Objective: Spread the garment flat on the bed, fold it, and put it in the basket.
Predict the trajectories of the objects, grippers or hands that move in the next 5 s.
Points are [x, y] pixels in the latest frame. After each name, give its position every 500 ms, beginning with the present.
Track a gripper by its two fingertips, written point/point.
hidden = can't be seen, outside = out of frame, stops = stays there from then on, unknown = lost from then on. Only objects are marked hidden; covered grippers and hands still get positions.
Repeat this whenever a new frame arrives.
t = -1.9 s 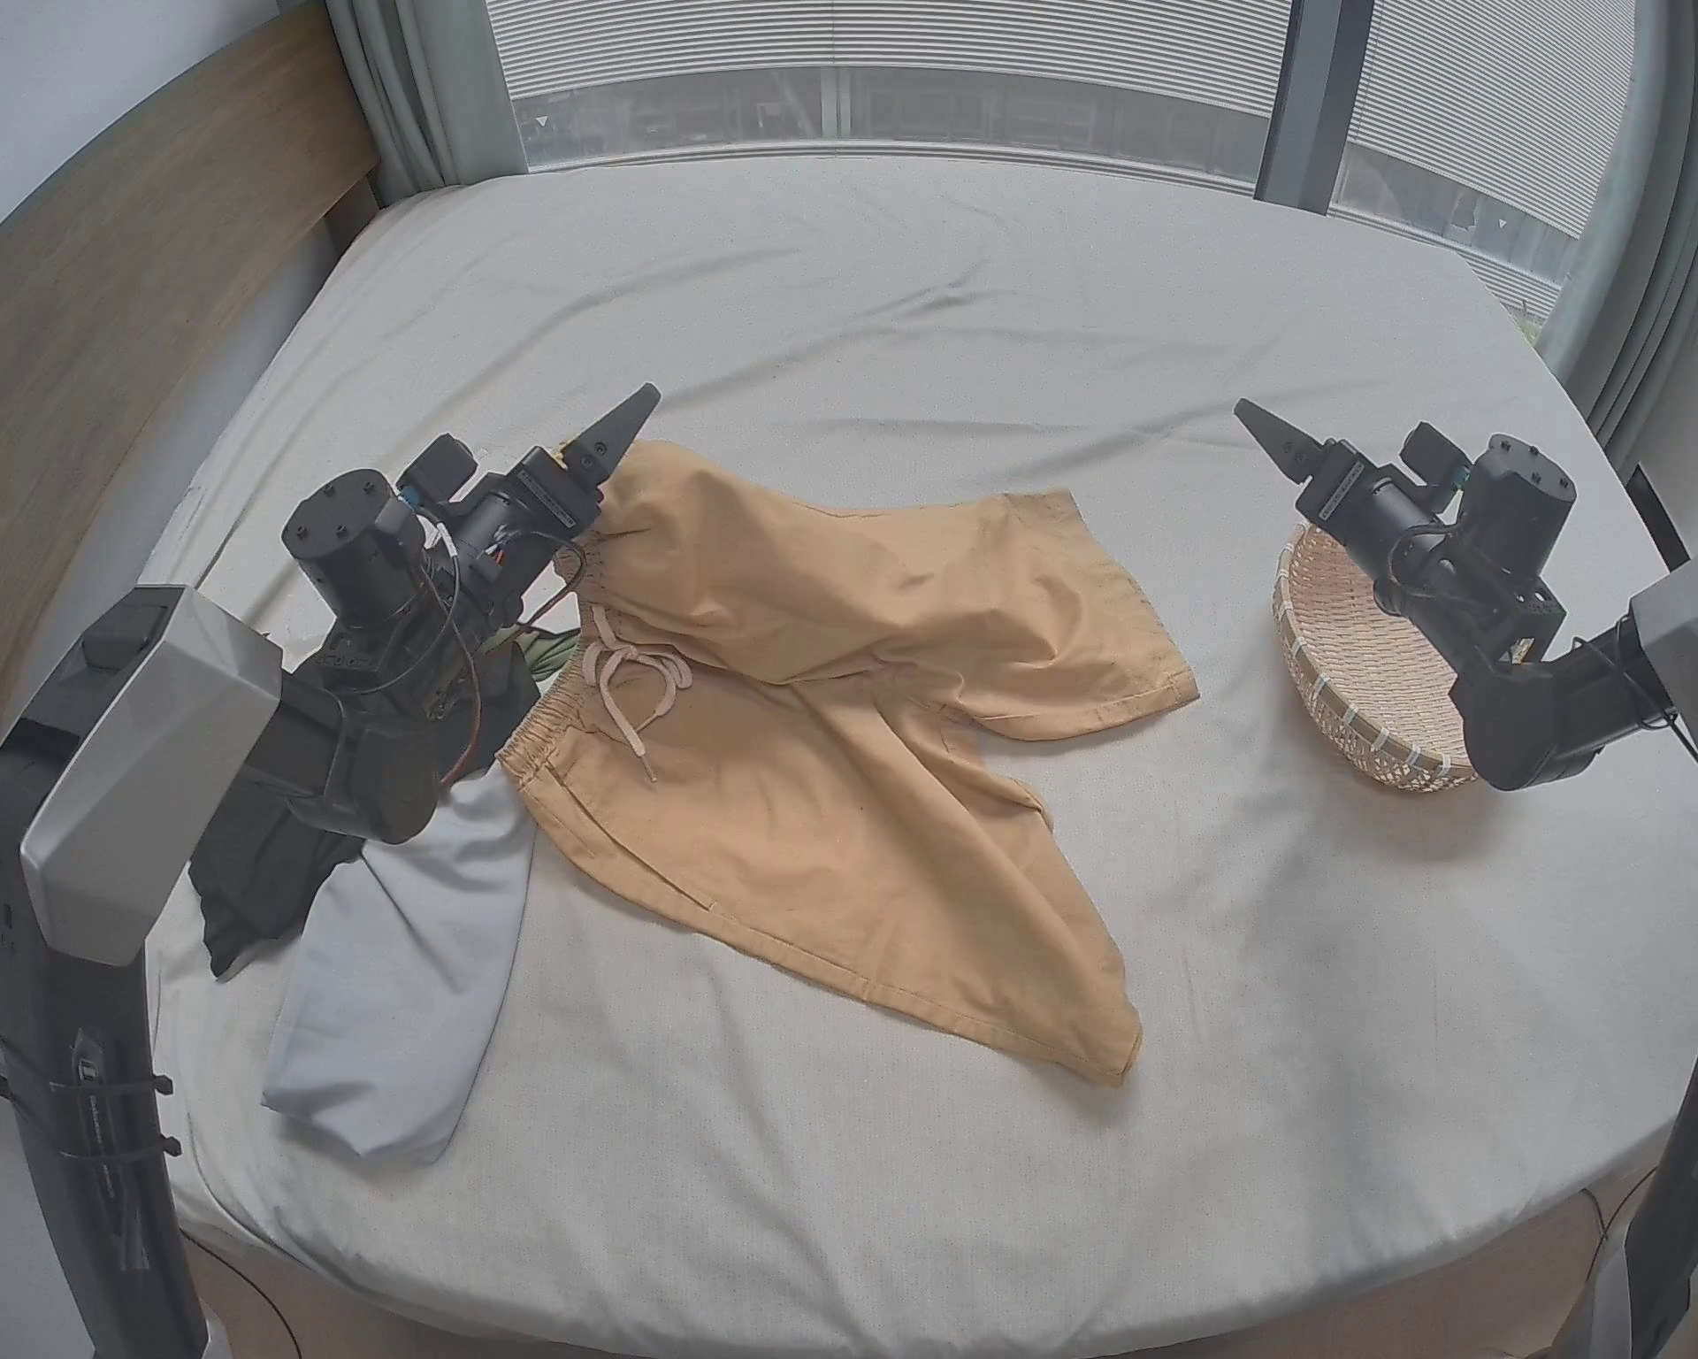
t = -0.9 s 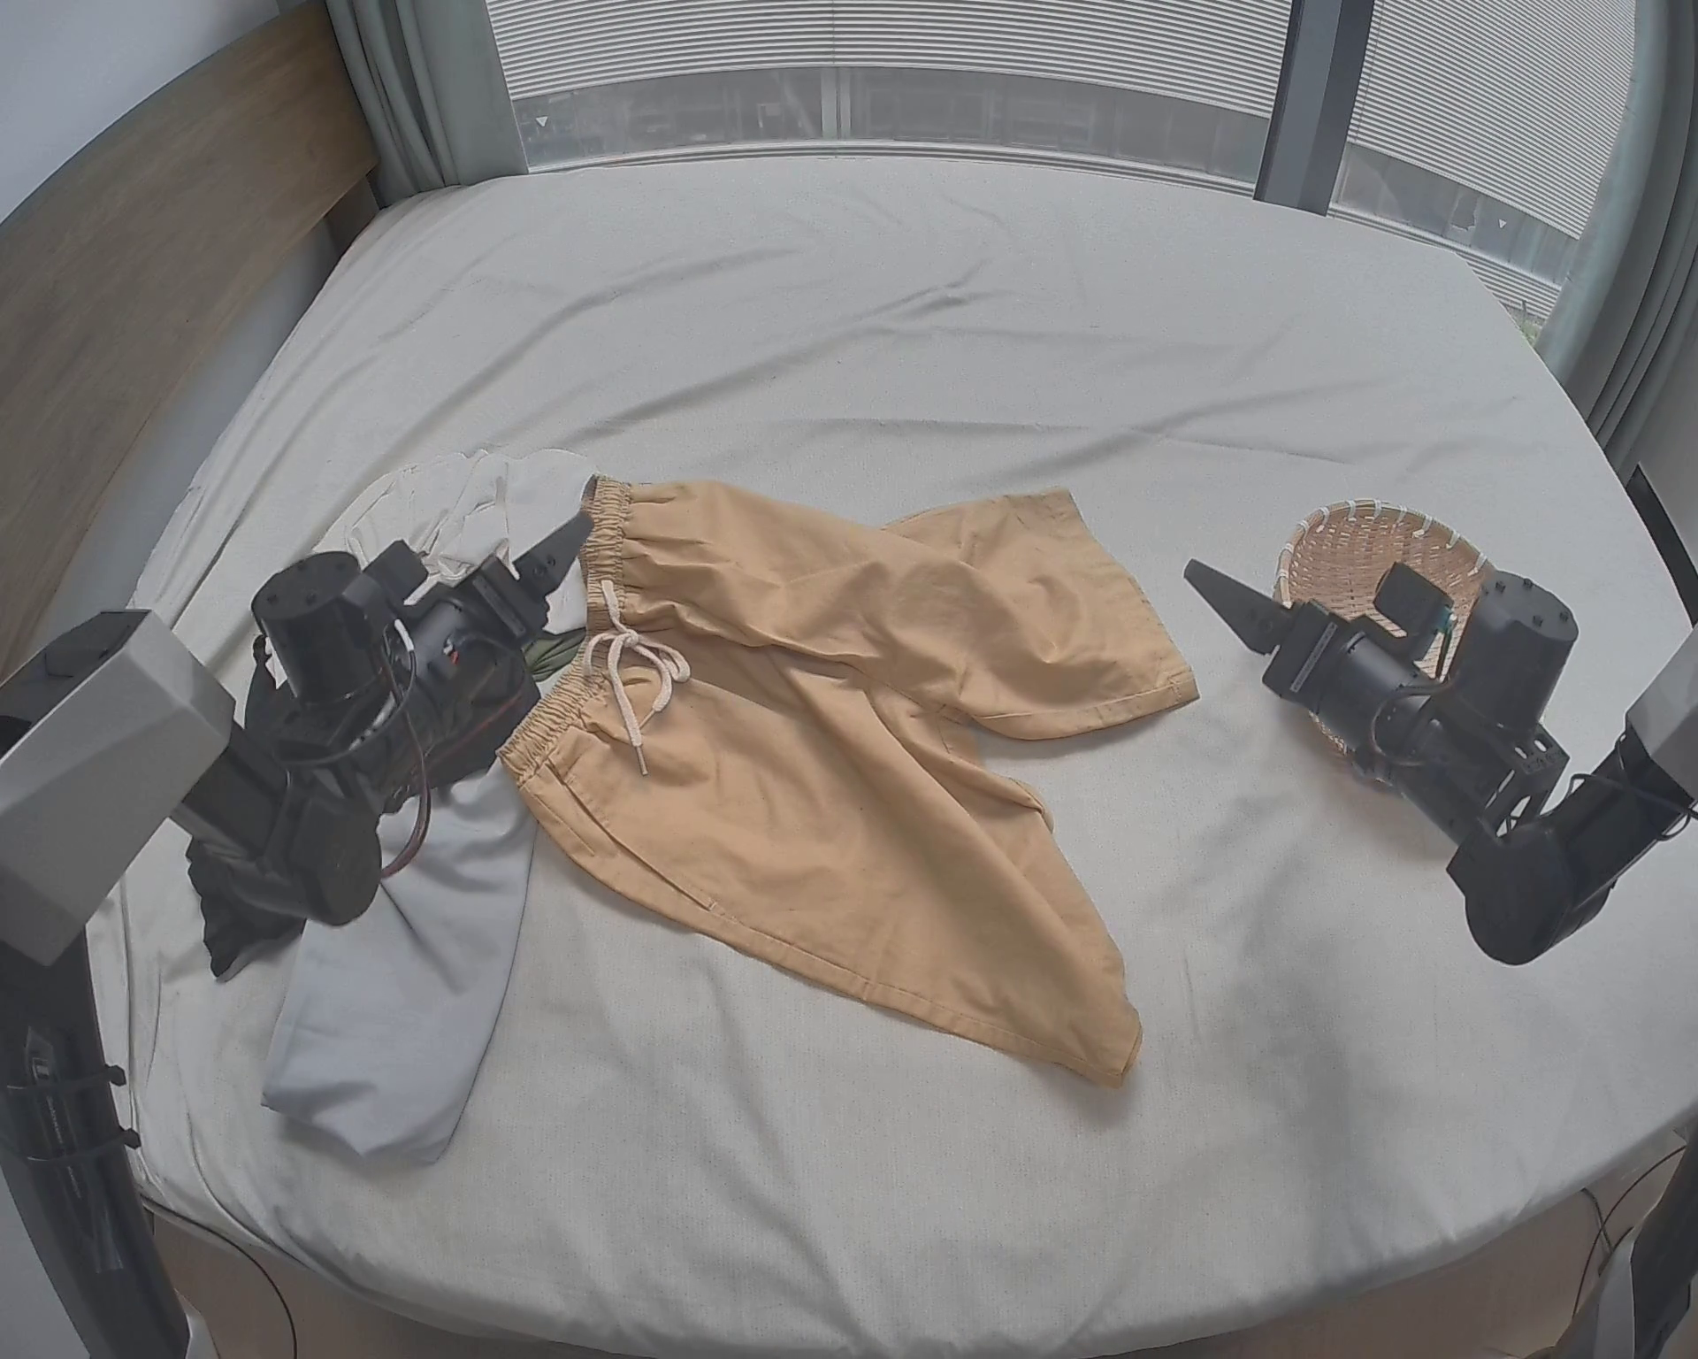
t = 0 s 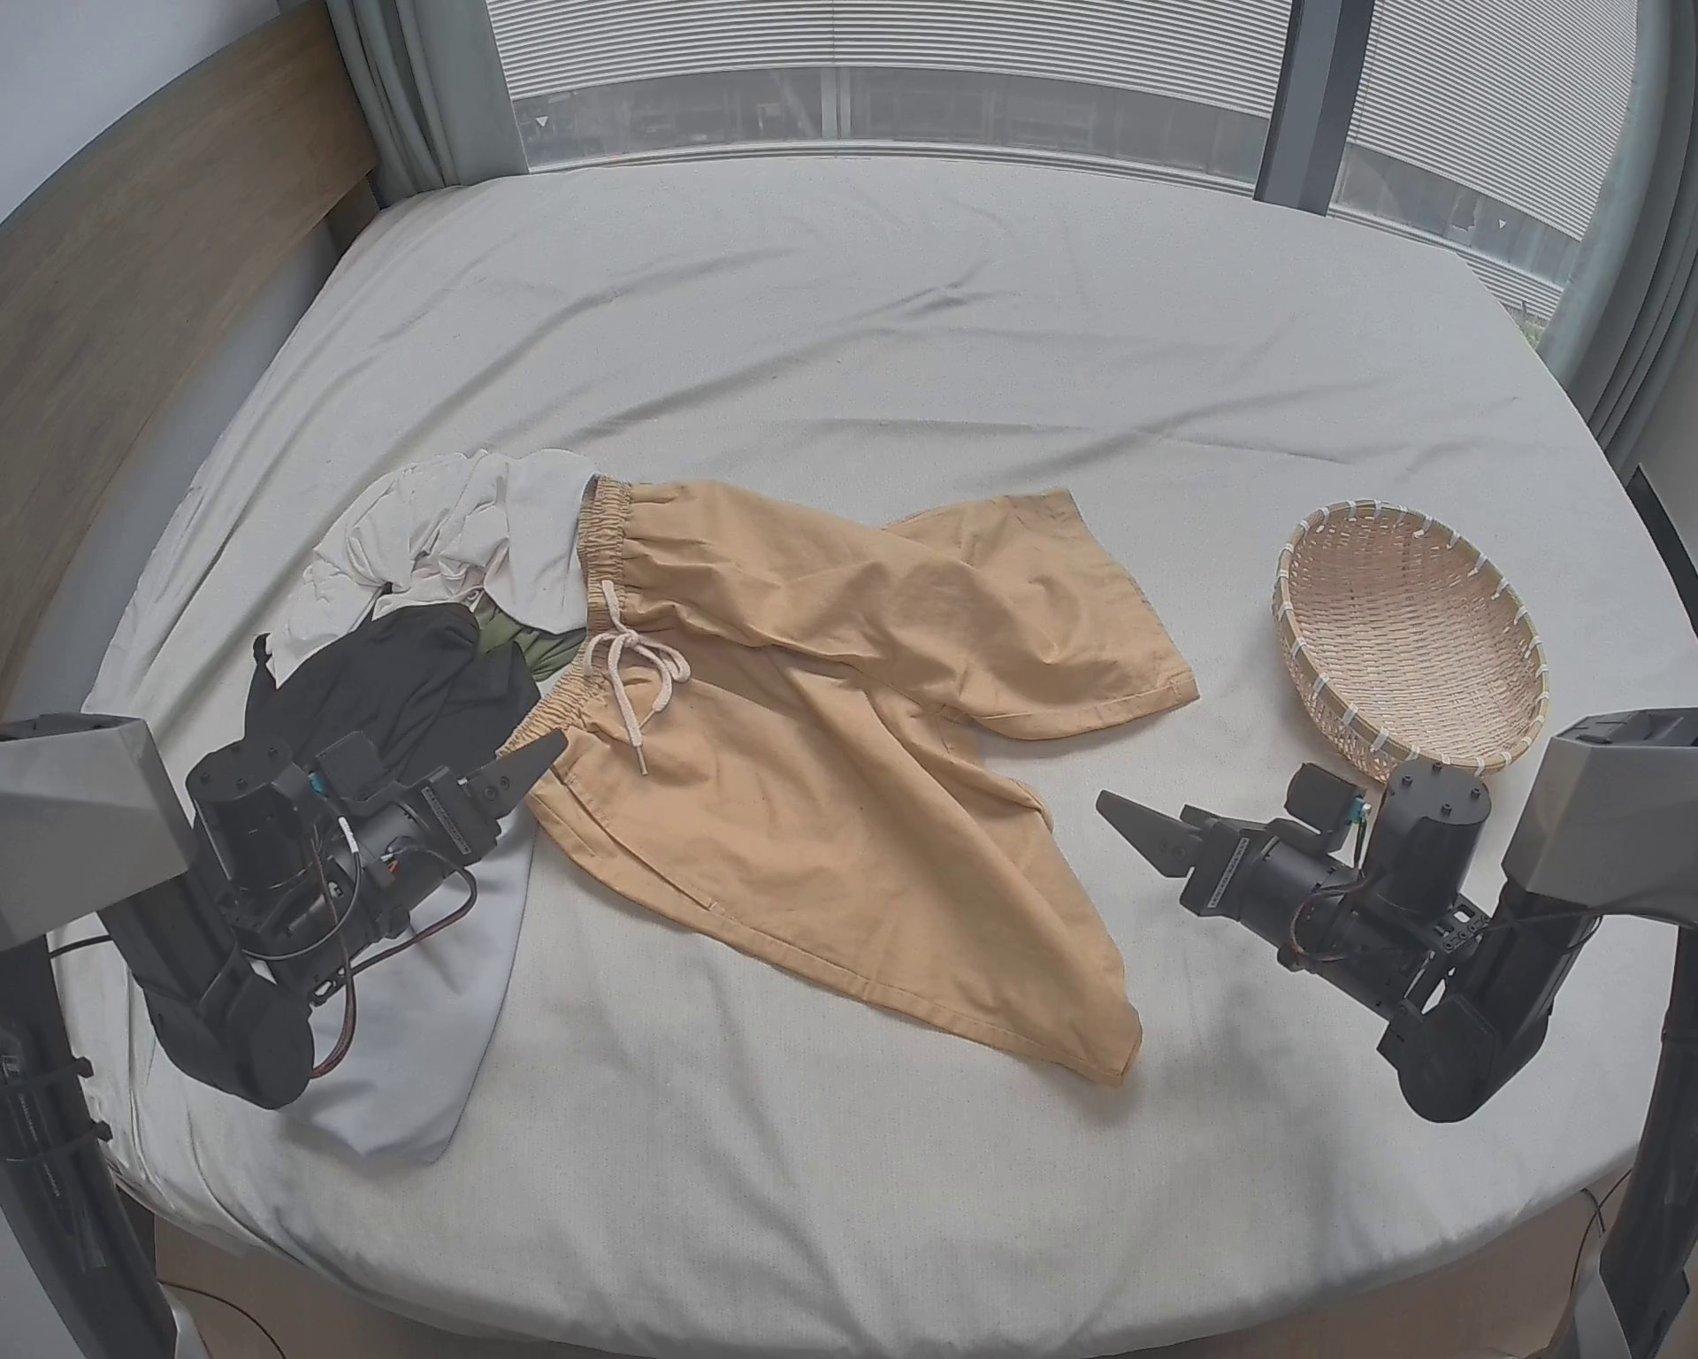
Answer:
tan drawstring shorts: [854, 741] [854, 741] [854, 741] [853, 751] [844, 772] [840, 790] stops
robot's left gripper: [488, 777]/[560, 738] [492, 771]/[562, 731] [526, 744]/[553, 729] [518, 813]/[524, 809] [484, 880]/[490, 877] [464, 927]/[472, 923] [400, 864]/[474, 828] [536, 796]/[623, 777] [614, 811]/[709, 801] [621, 824]/[717, 815] [626, 836]/[725, 827]
robot's right gripper: [1107, 793]/[1188, 807] [1106, 800]/[1188, 813] [1109, 807]/[1190, 820] [1114, 824]/[1196, 837] [1115, 856]/[1197, 866] [1110, 868]/[1192, 878] [1108, 874]/[1191, 884] [1105, 892]/[1187, 903] [1079, 903]/[1147, 945] [1035, 891]/[1085, 960] [1094, 744]/[1119, 836]

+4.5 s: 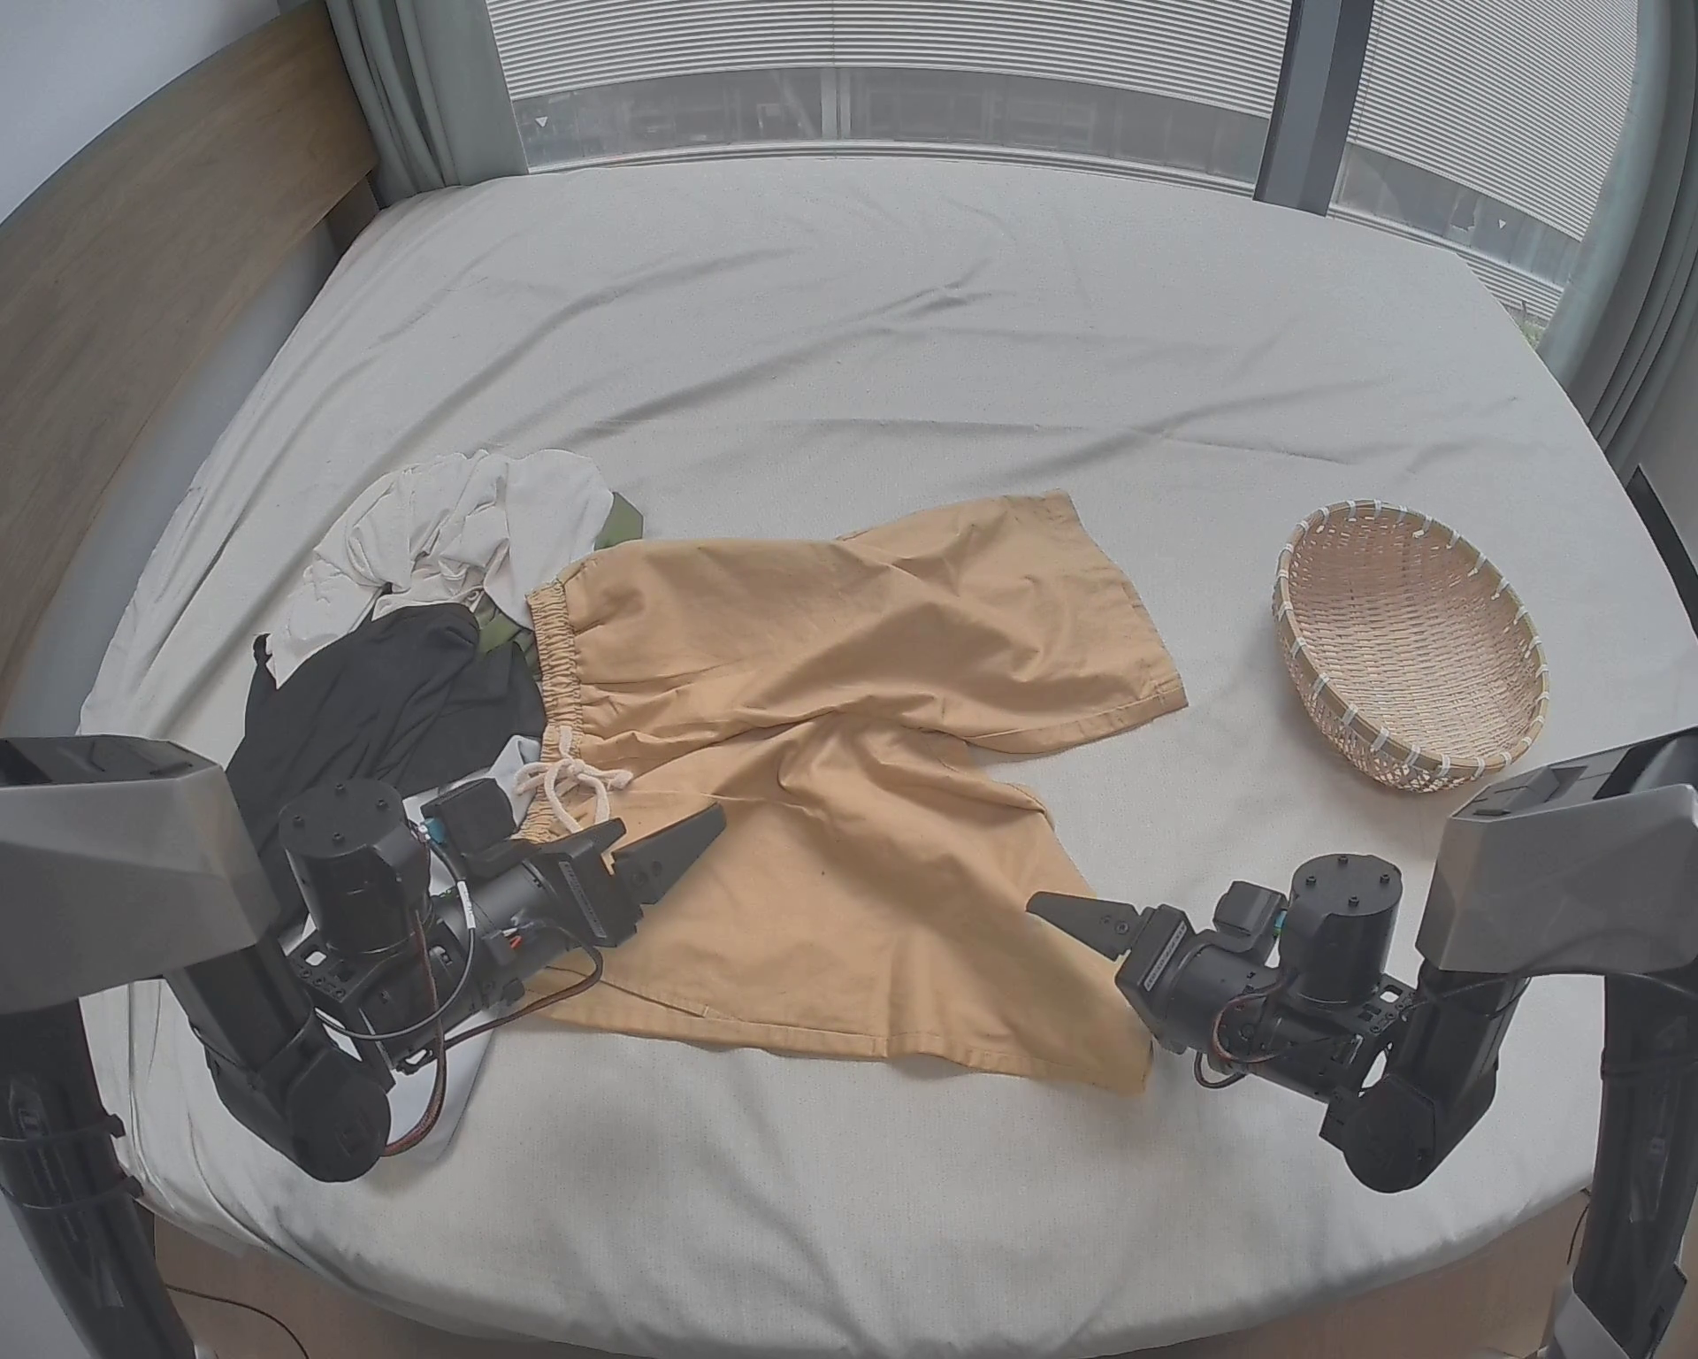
robot's left gripper: [621, 824]/[717, 815] [626, 836]/[725, 827] [632, 851]/[731, 843] [633, 857]/[732, 849] [636, 868]/[735, 861] [638, 869]/[738, 863] [637, 870]/[738, 863] [639, 873]/[740, 866] stops
robot's right gripper: [1035, 891]/[1085, 960] [1094, 744]/[1119, 836] [1116, 752]/[1148, 835] [1119, 783]/[1139, 879] [1109, 785]/[1122, 884] [1174, 681]/[1176, 786] [1163, 725]/[1175, 822] [1154, 766]/[1170, 861] [1152, 820]/[1153, 828] [1192, 742]/[1192, 748] [1207, 680]/[1210, 690]

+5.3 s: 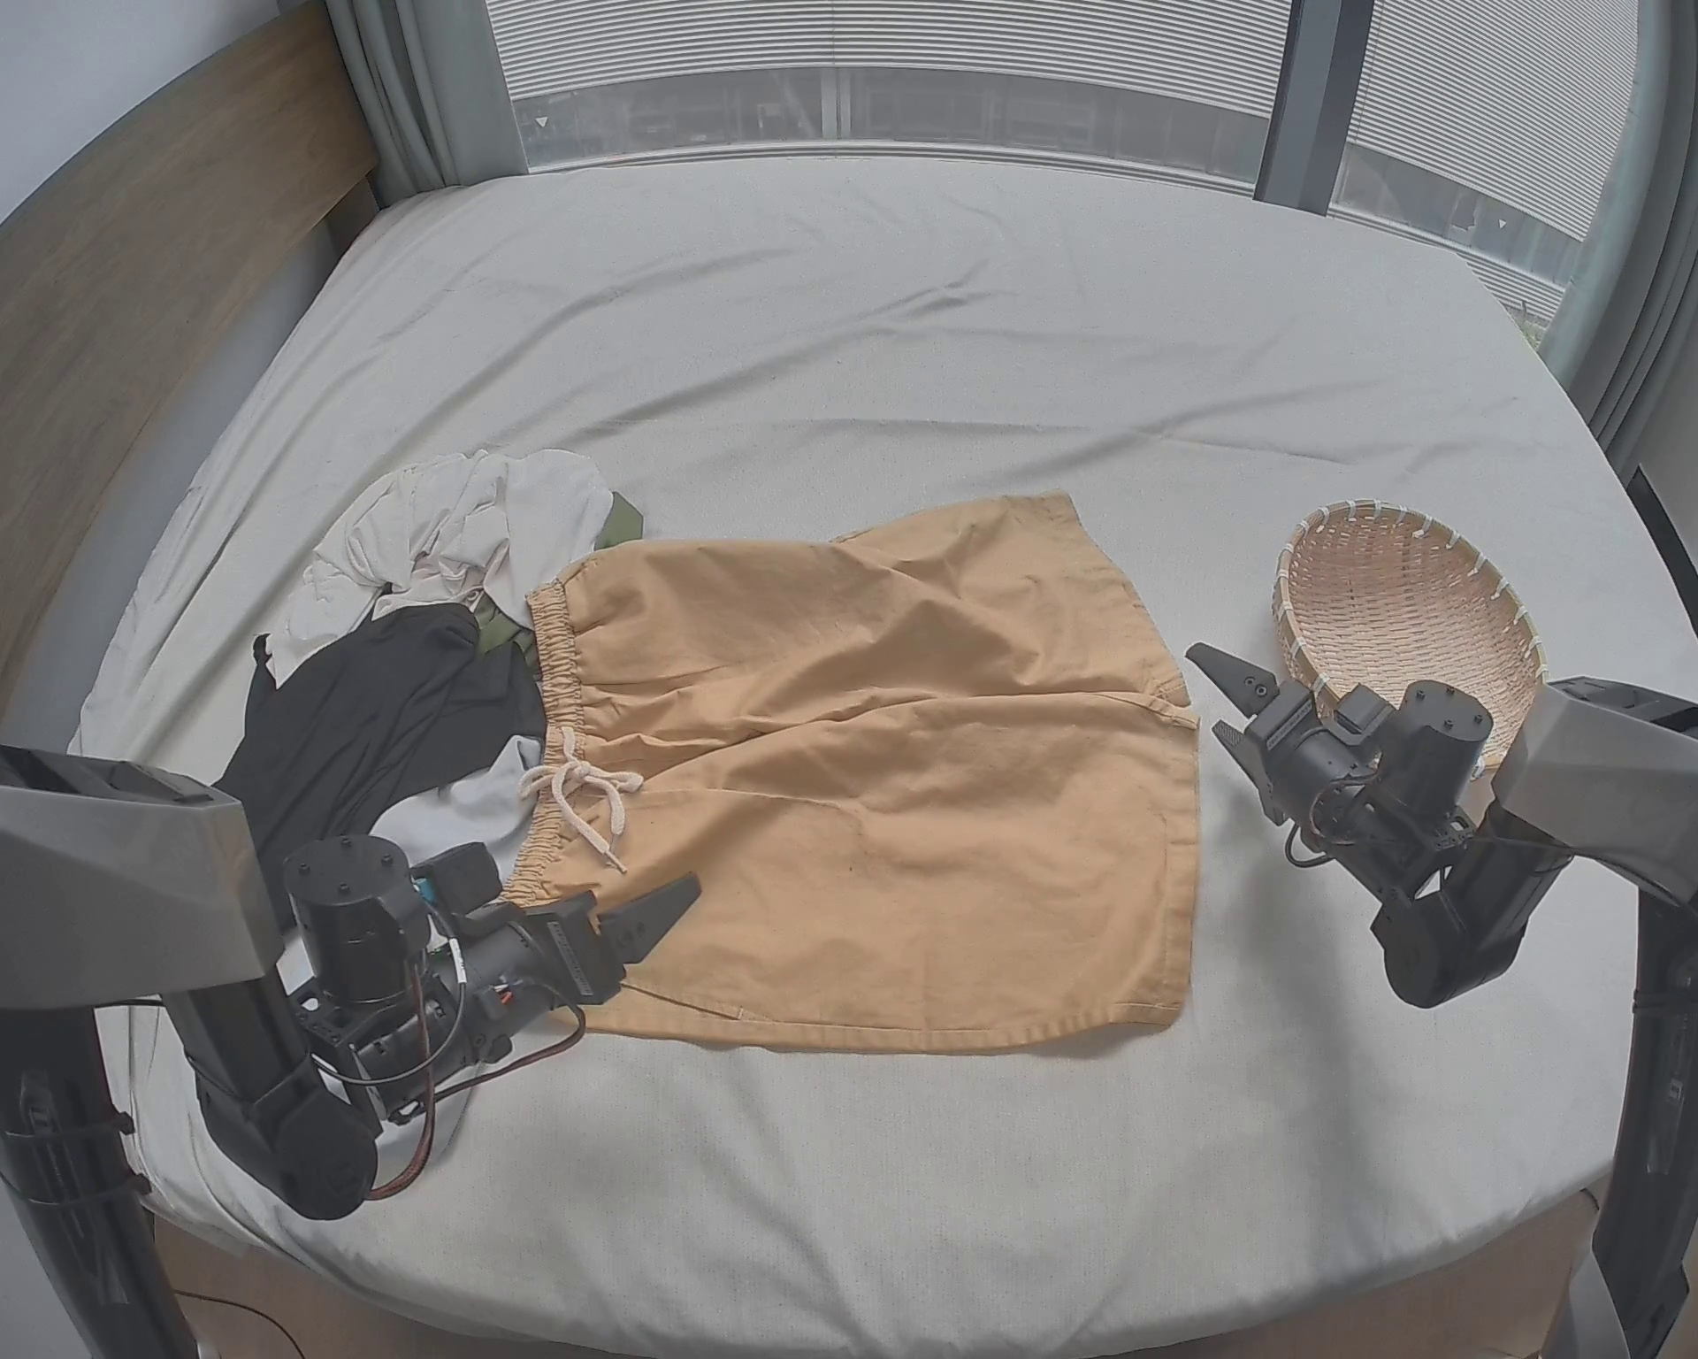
tan drawstring shorts: [854, 788] [854, 788] [854, 788] [856, 788] [859, 788] [860, 788] [860, 788] [870, 799] [887, 816] [892, 829] [891, 831]
robot's left gripper: [581, 895]/[680, 881] [468, 939]/[557, 912] [463, 959]/[549, 932] [509, 945]/[531, 937] [518, 941]/[525, 939] [516, 923]/[523, 921] [513, 918]/[520, 916] [528, 925]/[535, 922] [548, 990]/[555, 988] [544, 1012]/[551, 1010] [545, 1017]/[553, 1015]
robot's right gripper: [1196, 647]/[1222, 725] [1188, 696]/[1219, 776] [1188, 700]/[1219, 780] [1192, 716]/[1224, 797] [1171, 901]/[1236, 941] [1132, 984]/[1204, 1015] [1146, 993]/[1165, 1002] [1185, 978]/[1190, 981] [1247, 1008]/[1252, 1010] [1202, 1032]/[1262, 1052] [1201, 1040]/[1249, 1056]

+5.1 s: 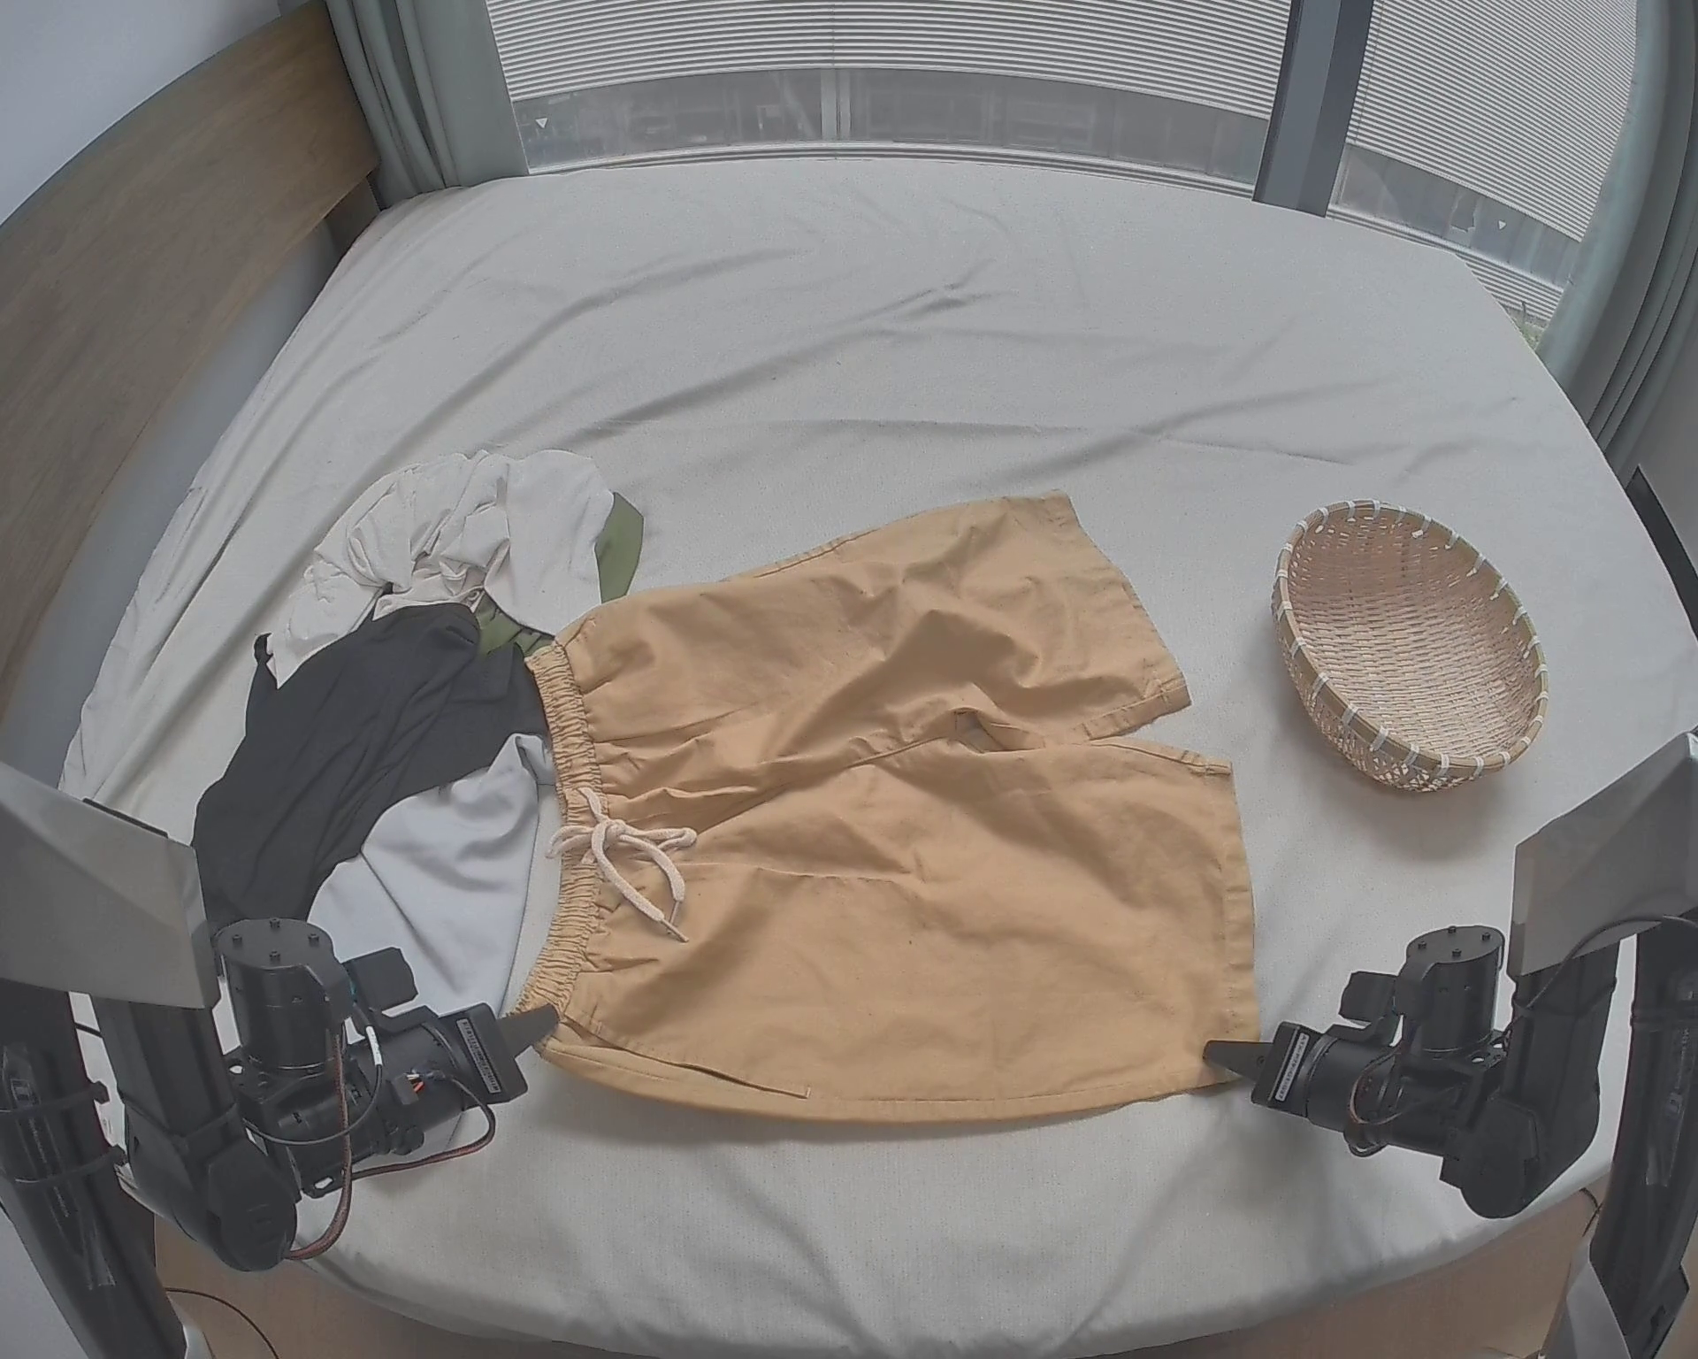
tan drawstring shorts: [891, 831] [894, 852] [894, 867] [878, 813] [876, 738] [875, 695] [869, 686] [873, 692] [883, 694] [880, 692] [864, 689]
robot's left gripper: [545, 1017]/[552, 1015] [539, 1061]/[546, 1059] [543, 1116]/[550, 1116] [530, 988]/[538, 988] [497, 826]/[504, 823] [476, 770]/[483, 766] [483, 780]/[490, 776] [489, 765]/[495, 761] [492, 775]/[499, 771] [495, 768]/[501, 763] [486, 759]/[493, 753]
robot's right gripper: [1213, 1044]/[1233, 1050] [1233, 1075]/[1238, 1076] [1240, 1098]/[1246, 1098] [1251, 938]/[1256, 939] [1268, 669]/[1272, 672] [1254, 516]/[1258, 520] [1224, 511]/[1229, 515] [1210, 525]/[1214, 529] [1273, 557]/[1277, 561] [1242, 509]/[1247, 512] [1167, 483]/[1171, 487]

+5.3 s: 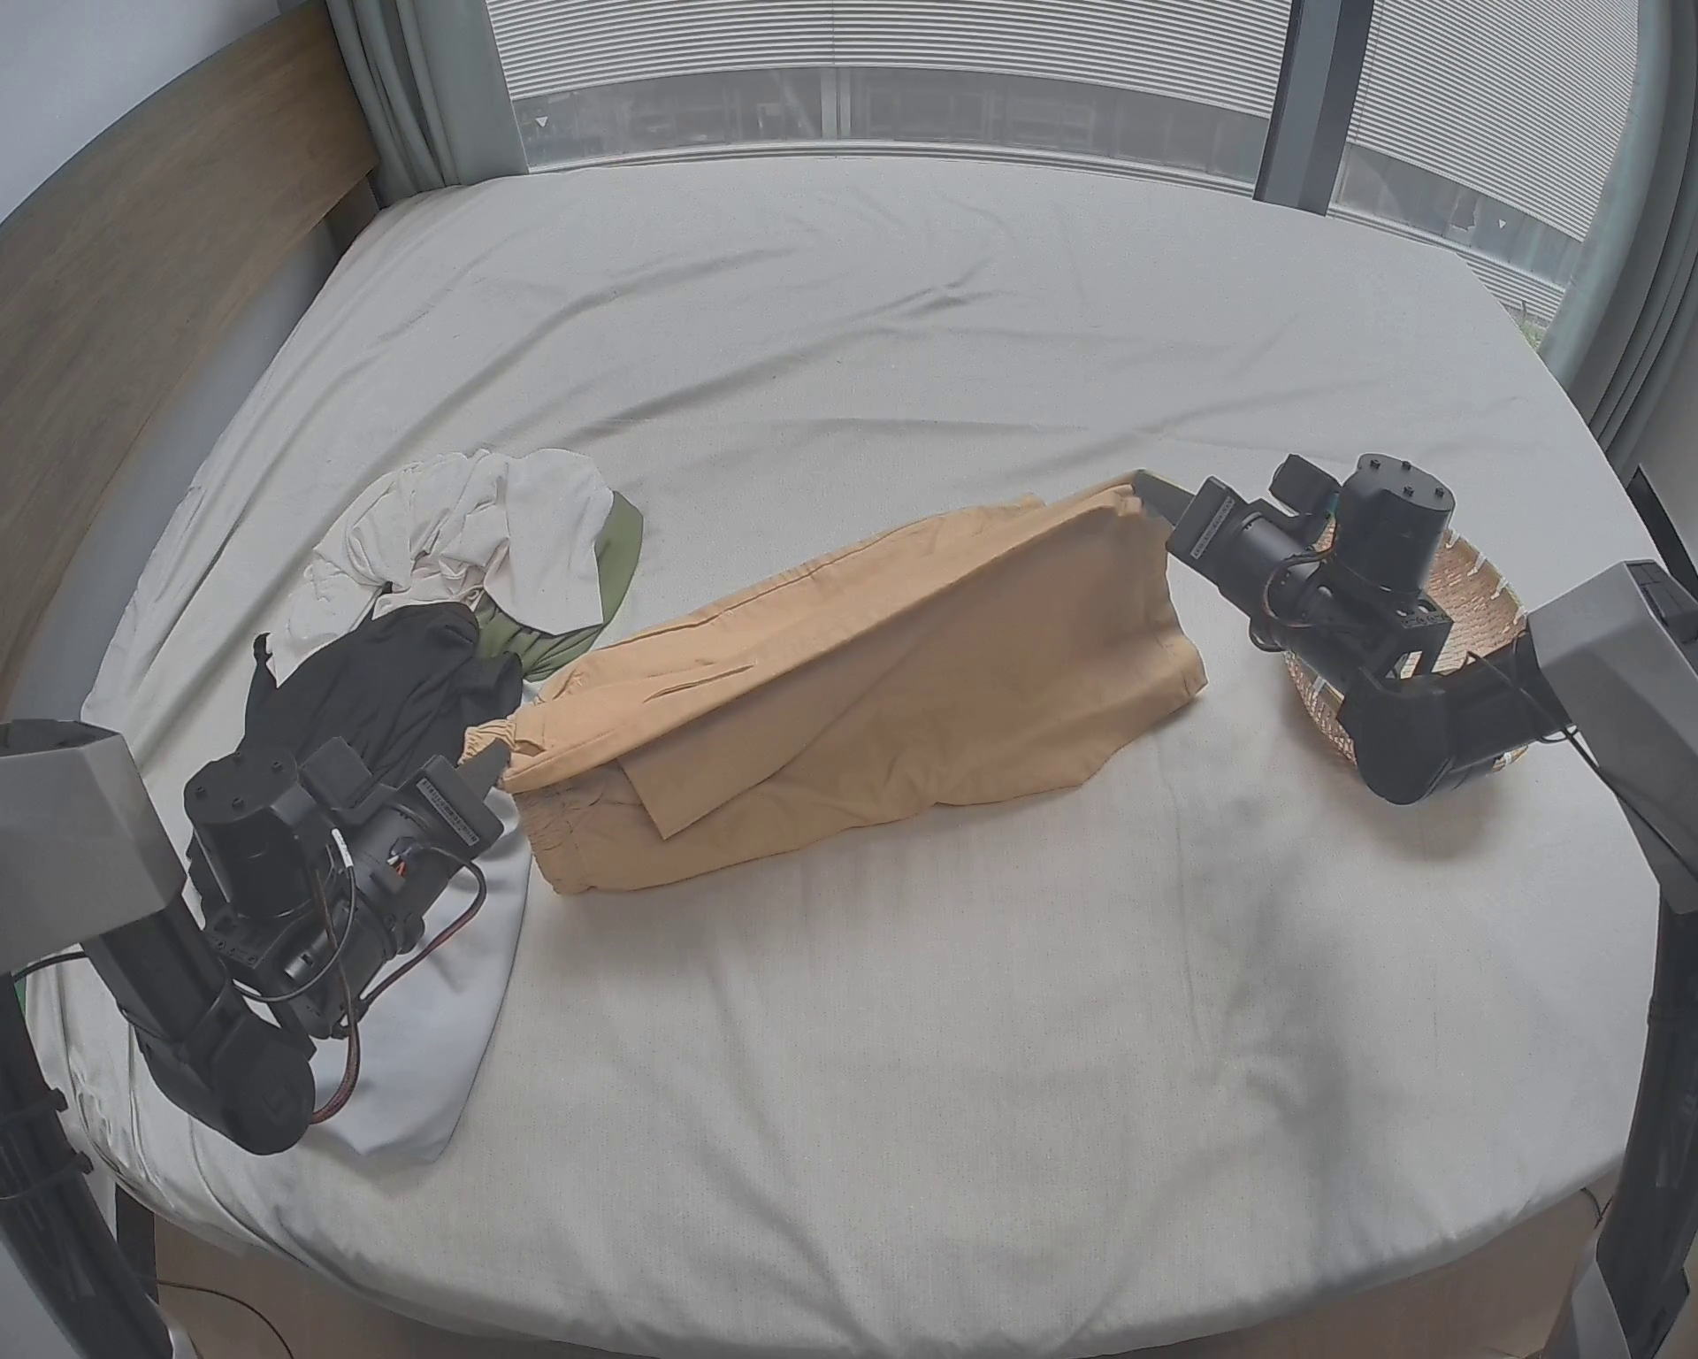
tan drawstring shorts: [854, 688] [846, 695] [845, 693] [844, 691] [844, 690] [844, 690] [861, 703] [903, 737] [938, 766] [954, 782] [955, 783]
robot's left gripper: [492, 750]/[499, 745] [428, 760]/[504, 694] [491, 787]/[575, 728] [561, 822]/[657, 776] [568, 822]/[668, 780] [563, 826]/[663, 784] [539, 835]/[636, 789] [495, 856]/[586, 808] [532, 878]/[624, 834] [575, 879]/[667, 838] [603, 866]/[692, 825]
robot's right gripper: [1142, 475]/[1147, 478] [1108, 460]/[1180, 512] [1139, 612]/[1208, 665] [1111, 687]/[1181, 736] [1085, 689]/[1156, 737] [1070, 643]/[1136, 699] [1105, 688]/[1108, 691] [1163, 732]/[1167, 735] [1252, 766]/[1255, 768] [1228, 785]/[1294, 838] [1250, 779]/[1316, 835]

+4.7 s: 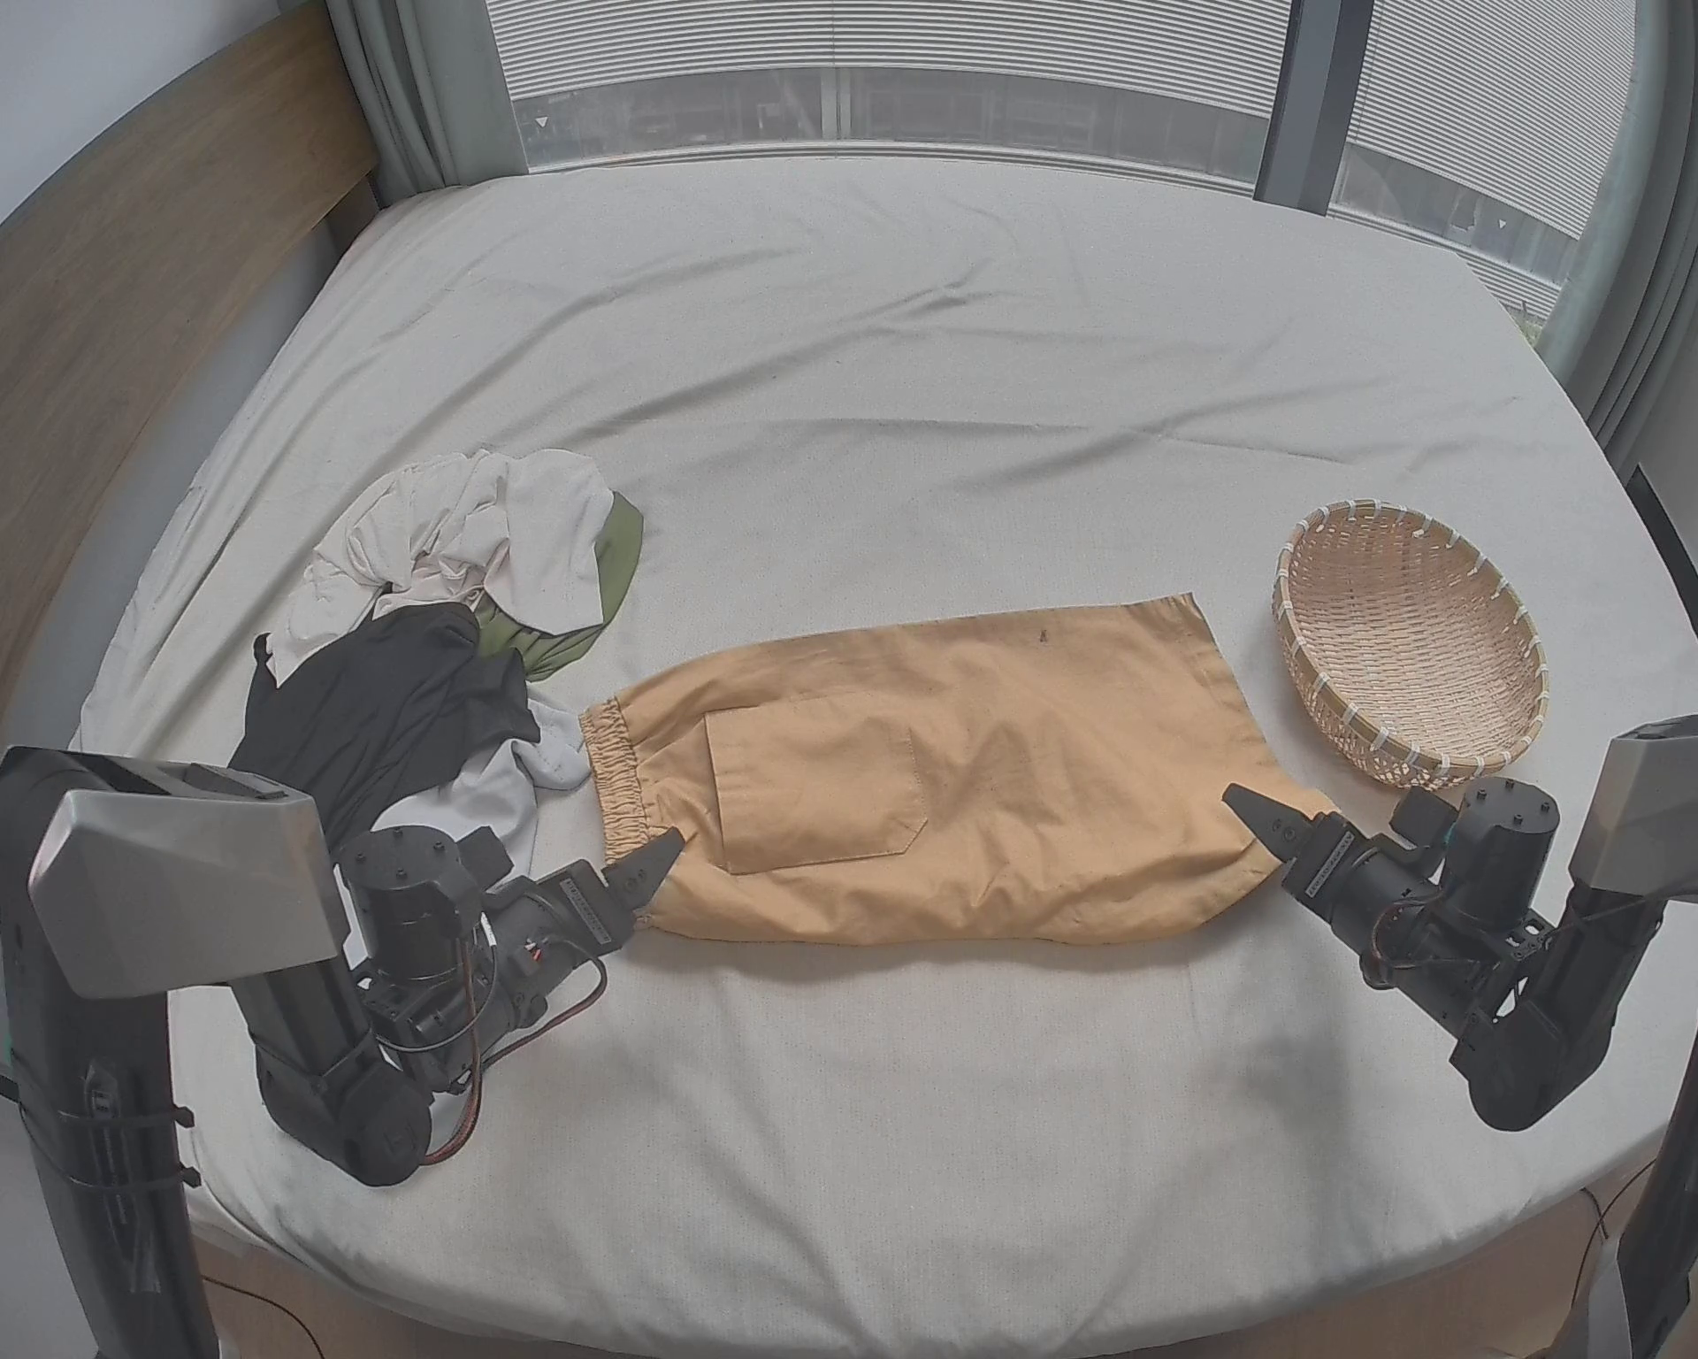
tan drawstring shorts: [955, 783] [955, 783] [953, 787] [909, 813] [827, 849] [872, 842] [950, 820] [966, 831] [982, 841] [998, 852] [998, 852]
robot's left gripper: [588, 877]/[679, 836] [615, 849]/[702, 808] [657, 832]/[682, 820] [611, 866]/[622, 860] [494, 851]/[503, 844] [666, 762]/[677, 756] [843, 721]/[855, 717] [978, 756]/[991, 753] [981, 773]/[1004, 768] [890, 784]/[1003, 773] [788, 799]/[906, 784]
robot's right gripper: [1239, 785]/[1306, 840] [1256, 785]/[1321, 842] [1263, 786]/[1327, 842] [1264, 786]/[1328, 843] [1252, 783]/[1317, 840] [1233, 770]/[1294, 831] [1251, 742]/[1305, 811] [1265, 731]/[1318, 802] [1262, 731]/[1315, 802] [1259, 742]/[1313, 812] [1245, 759]/[1298, 830]

